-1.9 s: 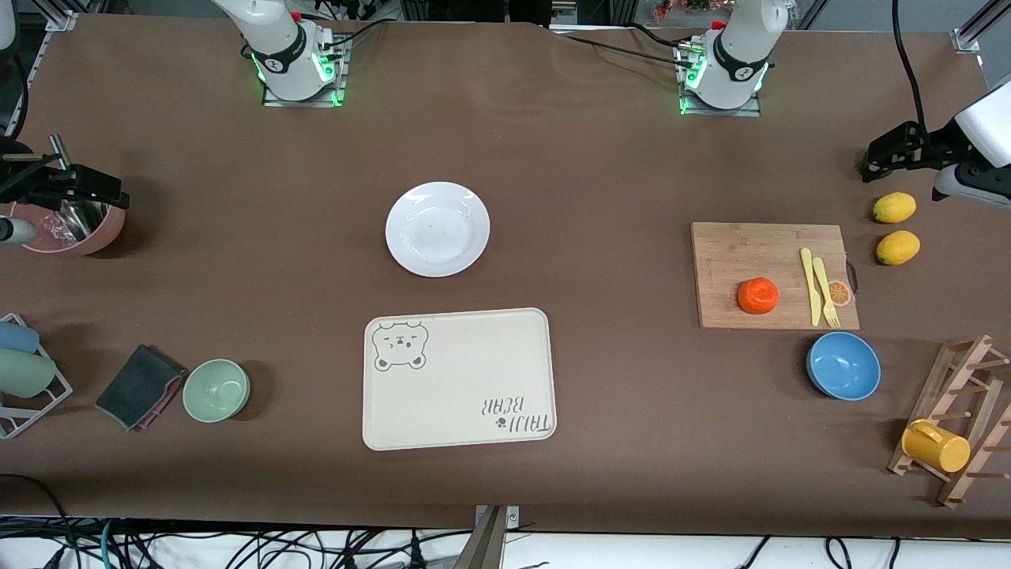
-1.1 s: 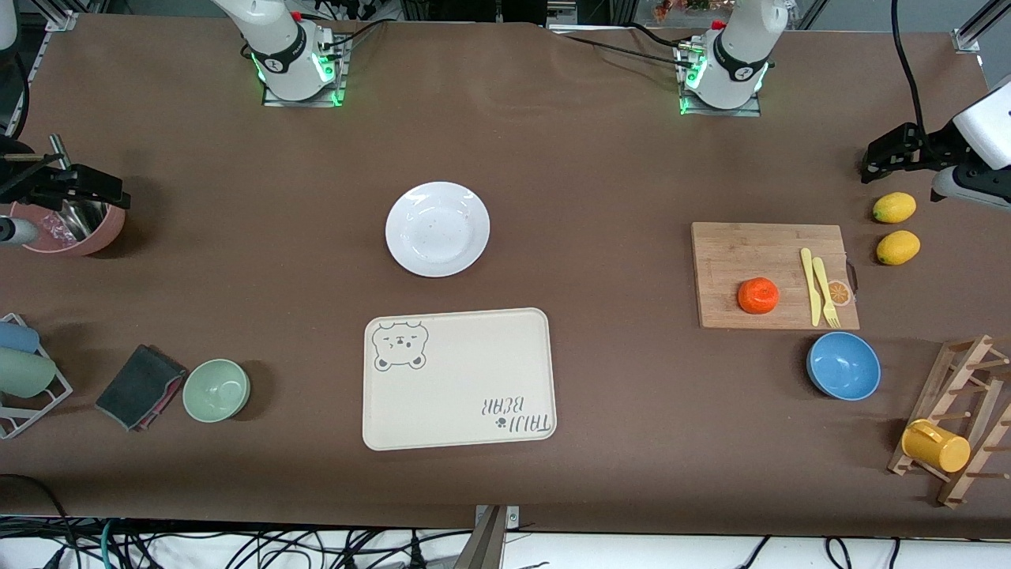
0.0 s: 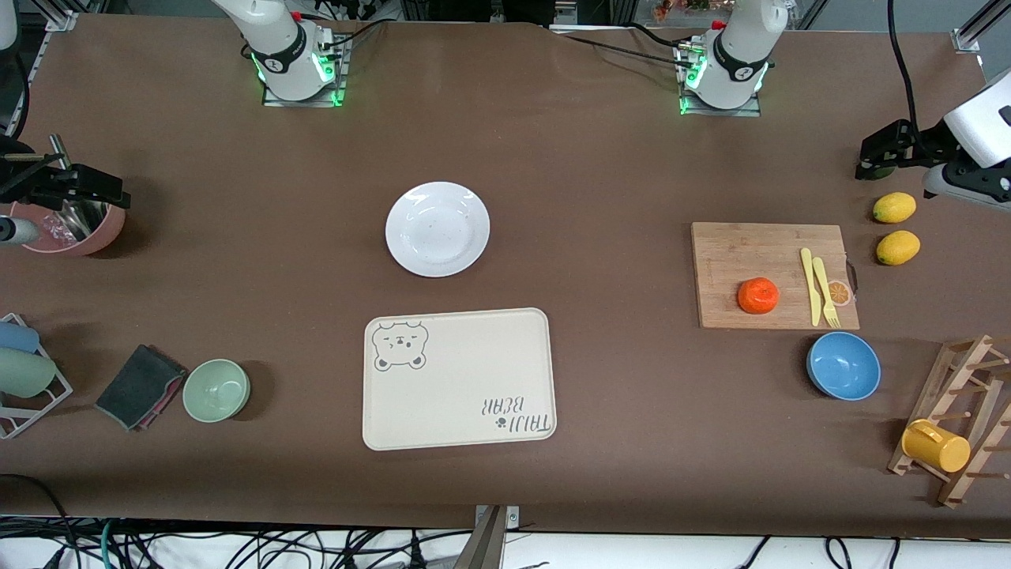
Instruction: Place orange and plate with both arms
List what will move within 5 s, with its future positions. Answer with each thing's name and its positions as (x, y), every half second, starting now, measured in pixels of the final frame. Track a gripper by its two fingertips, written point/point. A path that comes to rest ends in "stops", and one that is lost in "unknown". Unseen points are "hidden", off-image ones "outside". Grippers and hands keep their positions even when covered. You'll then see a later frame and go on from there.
orange: (758, 296) (758, 296) (758, 296) (758, 296) (758, 296) (758, 296) (758, 296) (758, 296) (757, 296) (755, 296) (707, 280)
robot's left gripper: (860, 173)/(923, 190) (858, 176)/(921, 193) (861, 174)/(925, 192) (861, 176)/(925, 194) (835, 212)/(892, 229) (788, 267)/(837, 282) (755, 287)/(799, 300) (742, 292)/(784, 303) (734, 292)/(775, 301) (734, 292)/(770, 299) (712, 290)/(744, 293)

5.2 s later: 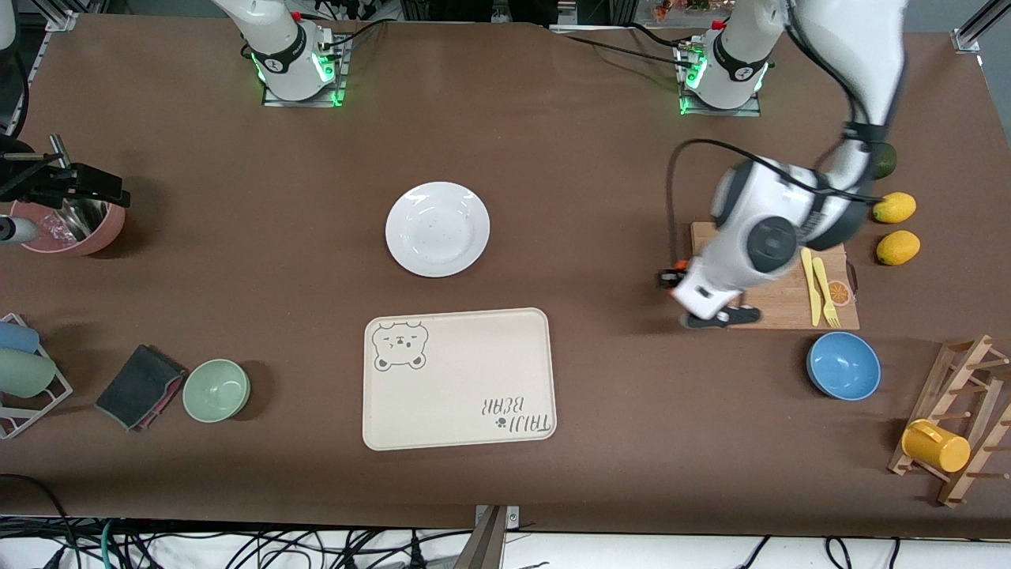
orange: (687, 273) (586, 252) (484, 230) (444, 227) stops
robot's left gripper: (666, 283)/(699, 280) (530, 246)/(561, 234) (445, 230)/(475, 221) (427, 228)/(456, 222) (432, 237)/(471, 226) (502, 272)/(549, 263) (692, 311)/(740, 316) (819, 298)/(866, 314) (835, 257)/(898, 280) (854, 170)/(919, 192) (862, 180)/(925, 200)
robot's right gripper: (63, 202)/(125, 201) (63, 202)/(124, 201) (63, 202)/(124, 200) (63, 202)/(124, 200) (63, 202)/(124, 200) (64, 202)/(126, 200) (60, 202)/(122, 201) (77, 219)/(134, 220) (108, 228)/(163, 226) (181, 247)/(230, 241) (262, 255)/(303, 250)

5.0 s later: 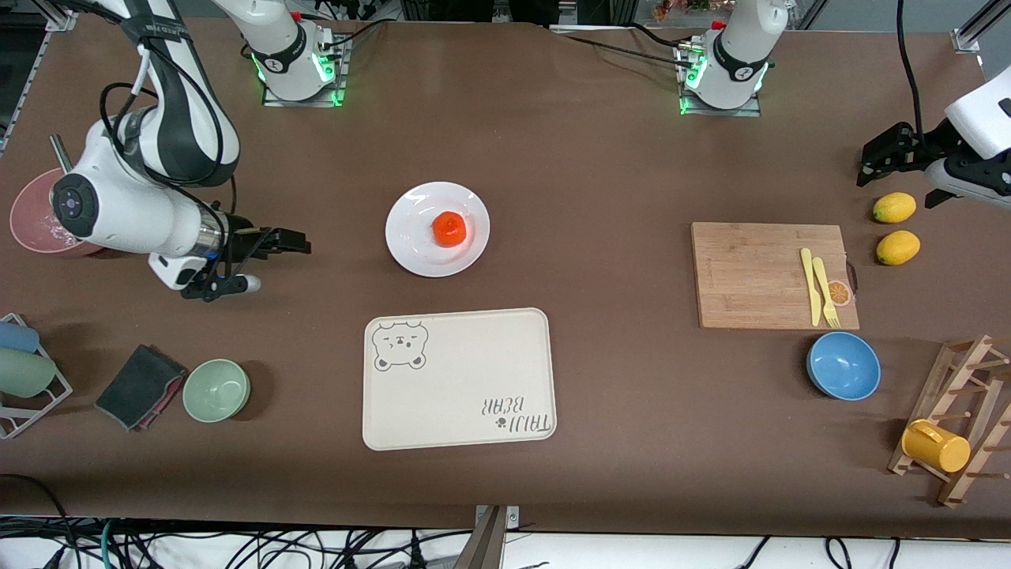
orange: (449, 229) (449, 229) (449, 229) (449, 229) (449, 229) (449, 229) (450, 239) (452, 254) (460, 257) (446, 277) (448, 320)
white plate: (438, 229) (438, 229) (438, 229) (438, 229) (438, 229) (438, 229) (441, 230) (442, 237) (438, 251) (421, 268) (424, 305)
robot's left gripper: (862, 181)/(925, 200) (864, 183)/(928, 203) (864, 183)/(928, 203) (869, 182)/(934, 201) (871, 182)/(935, 201) (871, 182)/(935, 201) (872, 183)/(937, 202) (878, 187)/(942, 205) stops
robot's right gripper: (266, 254)/(306, 249) (320, 251)/(347, 234) (343, 259)/(363, 243) (379, 263)/(398, 250) (391, 258)/(406, 250) (399, 254)/(406, 250) (402, 252)/(404, 250) (403, 251)/(404, 251) (398, 272)/(399, 271) (366, 289)/(366, 288) (373, 333)/(373, 333)

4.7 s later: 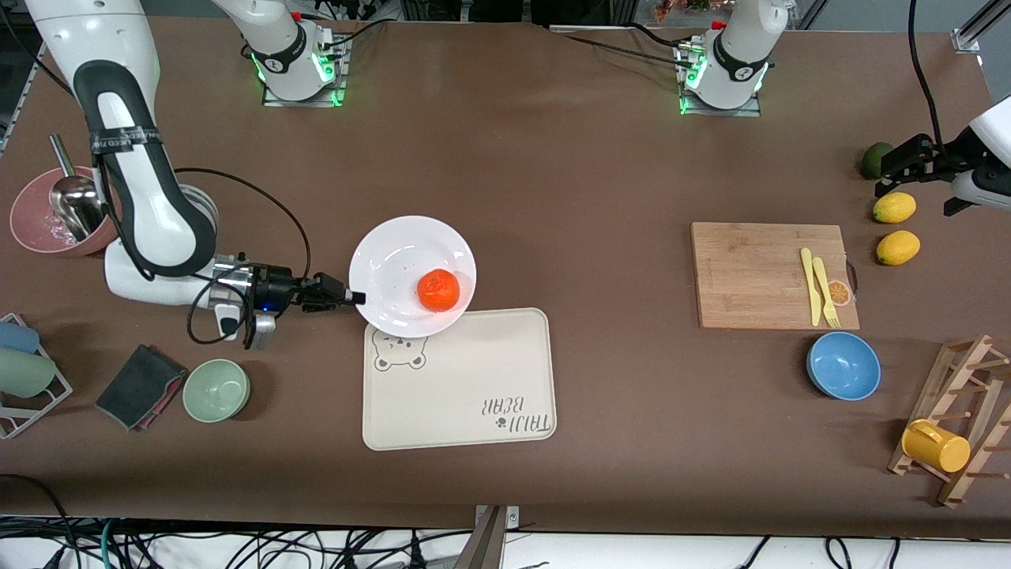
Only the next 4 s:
orange: (438, 289) (456, 342) (464, 374) (461, 382) (457, 381) stops
white plate: (412, 277) (433, 326) (441, 356) (439, 366) stops
robot's right gripper: (365, 302)/(365, 301) (384, 354)/(385, 353) (397, 379)/(397, 378) (394, 384)/(395, 383) (391, 384)/(393, 382) (369, 392)/(380, 382) (335, 377)/(354, 361) (217, 337)/(255, 322) (108, 244)/(168, 236)

